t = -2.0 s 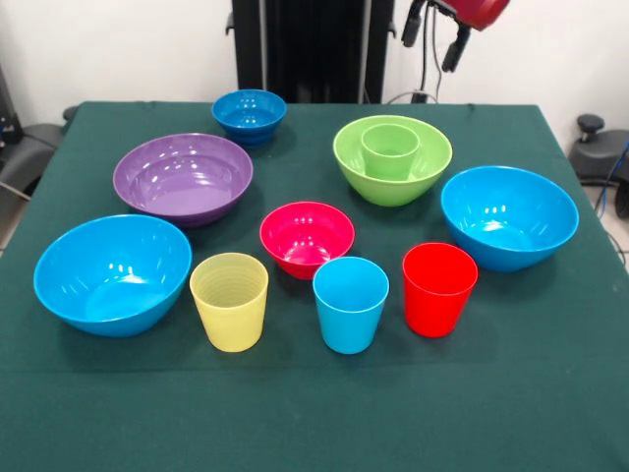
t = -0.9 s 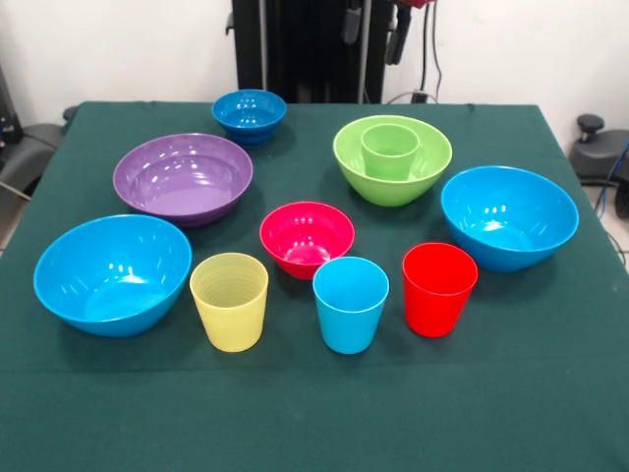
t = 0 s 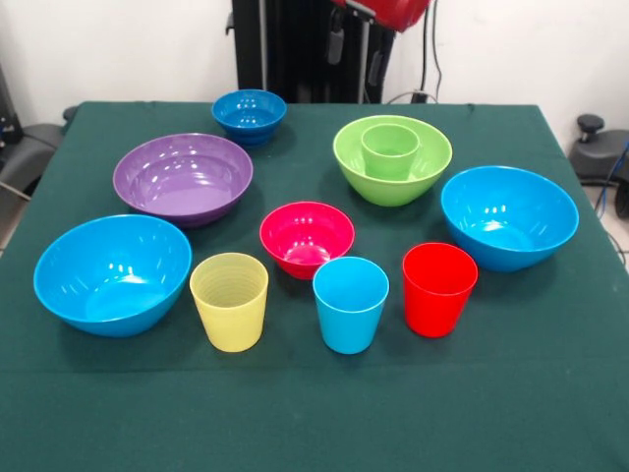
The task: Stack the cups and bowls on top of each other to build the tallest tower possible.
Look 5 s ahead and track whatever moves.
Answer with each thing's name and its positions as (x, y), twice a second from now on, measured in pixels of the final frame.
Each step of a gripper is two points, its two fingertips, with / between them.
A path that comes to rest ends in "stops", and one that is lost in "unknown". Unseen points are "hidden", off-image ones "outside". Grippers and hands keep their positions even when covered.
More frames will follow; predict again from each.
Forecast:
gripper: (371, 85)/(340, 69) (376, 119)/(343, 103) (382, 110)/(348, 92) (378, 115)/(343, 96) (351, 107)/(317, 88) (313, 97)/(280, 77) (272, 73)/(237, 54) (261, 60)/(225, 42) (254, 70)/(217, 50) (245, 90)/(209, 70) (236, 143)/(199, 124)

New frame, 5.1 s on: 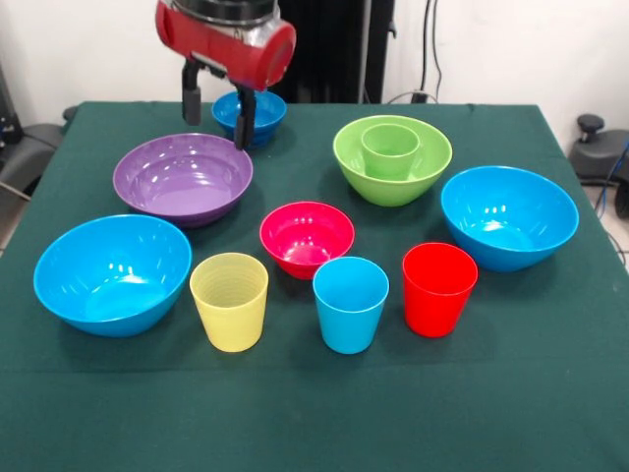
gripper: (238, 150)/(201, 131) (264, 169)/(230, 153) (278, 166)/(246, 151) (285, 151)/(255, 137) (279, 141)/(250, 126) (271, 140)/(242, 125) (260, 150)/(231, 135) (248, 168)/(220, 152) (243, 190)/(215, 175) (254, 199)/(226, 184) (260, 202)/(233, 188)

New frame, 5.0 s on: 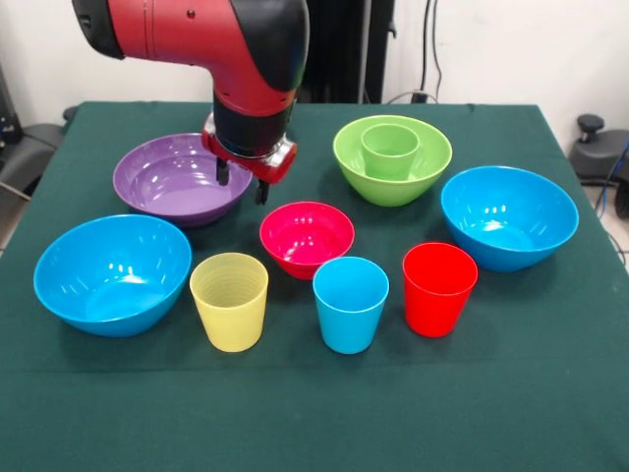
purple bowl: (183, 180) (183, 180) (183, 180) (183, 180) (179, 179) (169, 177) (166, 176) (162, 174) (148, 163) (139, 140) (143, 115)
gripper: (260, 202)/(233, 188) (262, 210)/(235, 196) (265, 210)/(239, 197) (257, 207)/(231, 194) (240, 204)/(234, 201) (228, 204)/(226, 203) (227, 202)/(225, 201) (224, 195)/(224, 195) (213, 183)/(213, 183) (205, 161)/(205, 161) (211, 138)/(211, 138)

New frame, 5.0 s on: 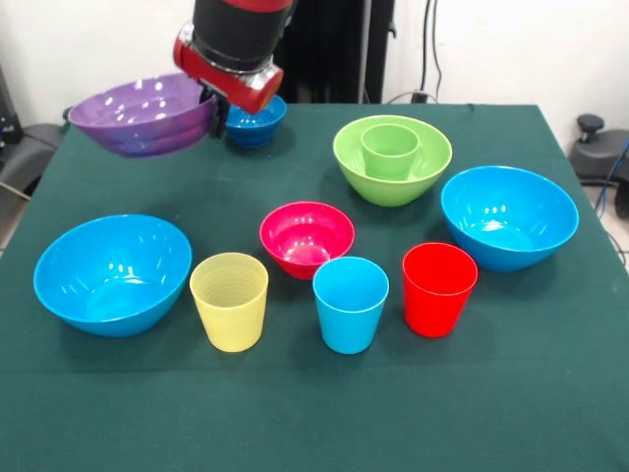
purple bowl: (143, 115) (170, 79) (196, 53) (235, 51) (287, 56) (321, 56) (364, 50) (392, 61) (401, 98) (392, 111) (383, 106)
gripper: (211, 138)/(211, 138) (242, 99)/(242, 99) (267, 74)/(267, 74) (303, 72)/(303, 72) (356, 75)/(356, 75) (391, 75)/(391, 75) (431, 65)/(431, 65) (456, 72)/(456, 72) (467, 112)/(467, 112) (449, 128)/(449, 128) (440, 123)/(440, 123)

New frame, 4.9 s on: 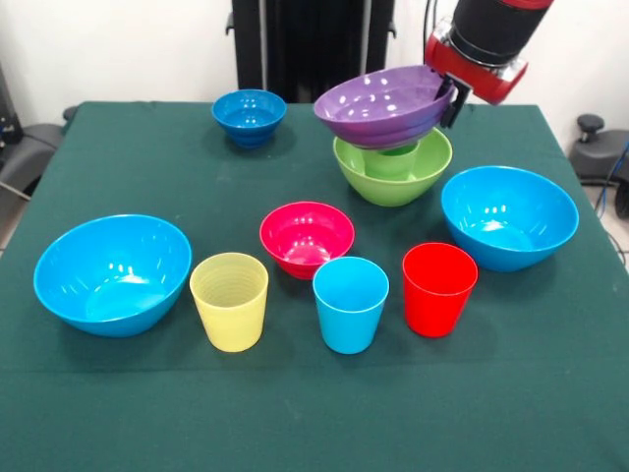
purple bowl: (385, 107) (376, 103) (371, 102) (370, 100) (374, 99) (380, 105) (376, 129) (373, 144) stops
gripper: (441, 124)/(441, 124) (433, 121)/(433, 121) (425, 120)/(425, 120) (425, 120)/(425, 120) (428, 118)/(428, 118) (437, 119)/(437, 119) (453, 128)/(425, 109) (453, 128)/(425, 109) (454, 128)/(426, 109) (453, 128)/(425, 109) (439, 152)/(412, 133)

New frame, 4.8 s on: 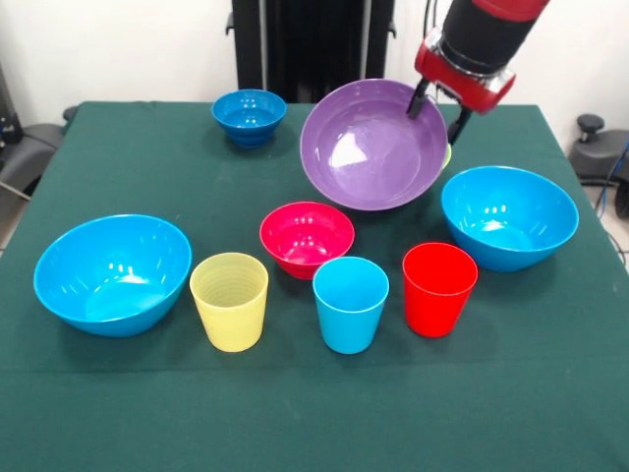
purple bowl: (374, 145) (370, 141) (369, 133) (371, 118) (366, 120) (371, 116) (389, 103) (399, 89) (400, 67) (407, 21) (412, 1)
gripper: (444, 142)/(417, 124) (426, 159)/(401, 140) (428, 159)/(403, 141) (415, 149)/(413, 147) (415, 148)/(412, 146) (418, 142)/(416, 141) (443, 122)/(443, 122) (455, 110)/(455, 109) (453, 88)/(452, 88) (458, 39)/(457, 38) (456, 21)/(456, 20)

